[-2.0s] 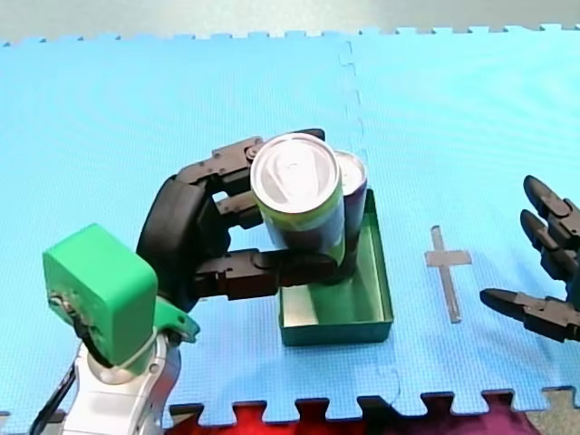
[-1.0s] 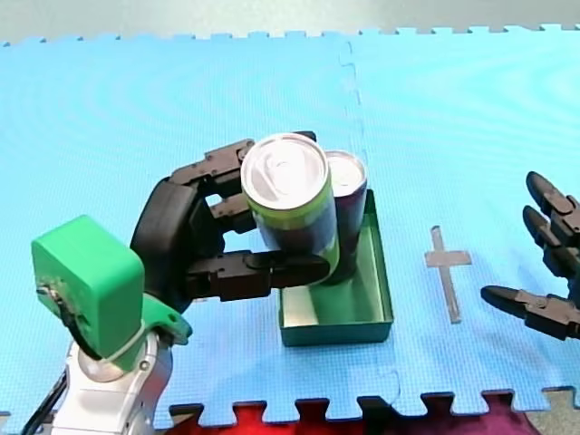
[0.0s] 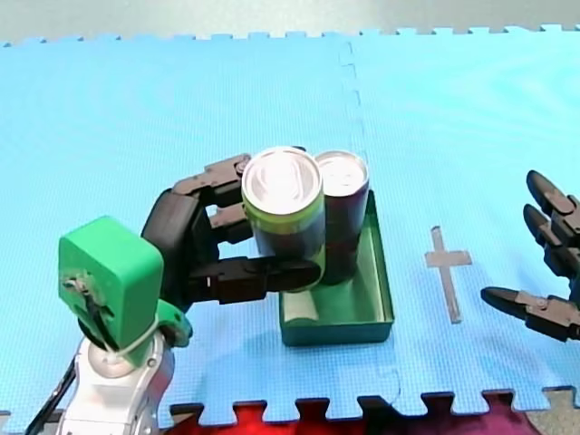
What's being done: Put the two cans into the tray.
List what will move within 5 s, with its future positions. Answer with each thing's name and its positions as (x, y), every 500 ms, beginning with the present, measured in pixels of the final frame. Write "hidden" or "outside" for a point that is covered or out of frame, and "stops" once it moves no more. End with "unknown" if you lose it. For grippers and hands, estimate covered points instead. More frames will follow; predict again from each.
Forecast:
green and purple can: (285, 218) (285, 220) (284, 224) (289, 238) (300, 246) (314, 253) (317, 256) (317, 256) (315, 260) (302, 267) (304, 267)
dark purple can: (336, 216) (336, 216) (336, 215) (335, 215) (340, 216) (349, 211) (349, 212) (349, 214) (349, 213) (344, 218) (345, 218)
robot's left hand: (316, 228) (315, 230) (314, 232) (314, 249) (325, 257) (334, 261) (340, 264) (341, 266) (338, 271) (328, 278) (331, 275)

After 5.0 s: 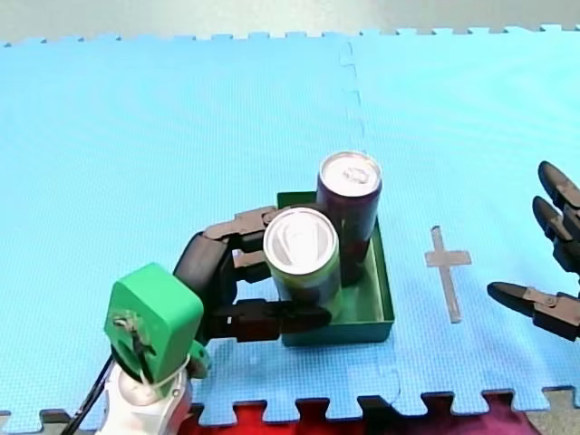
green and purple can: (304, 266) (306, 272) (308, 276) (313, 277) (318, 263) (315, 262) (317, 262) (319, 266) (310, 266) stops
robot's left hand: (331, 275) (332, 275) (321, 288) (327, 294) (321, 288) (318, 291) (318, 292) (311, 290) (284, 275) (283, 274) (255, 266)

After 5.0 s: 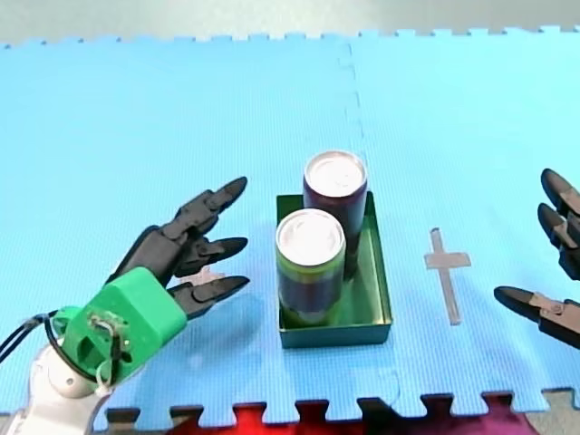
robot's left hand: (255, 266) (226, 233) (216, 216) (213, 215) (207, 215) (204, 215) (206, 220) (209, 223) (170, 234) (148, 245) (137, 251)
robot's right hand: (517, 245) (509, 243) (469, 239) (455, 236) (464, 236) (470, 236) (476, 237) (485, 239) (520, 246) (535, 248) (539, 250)

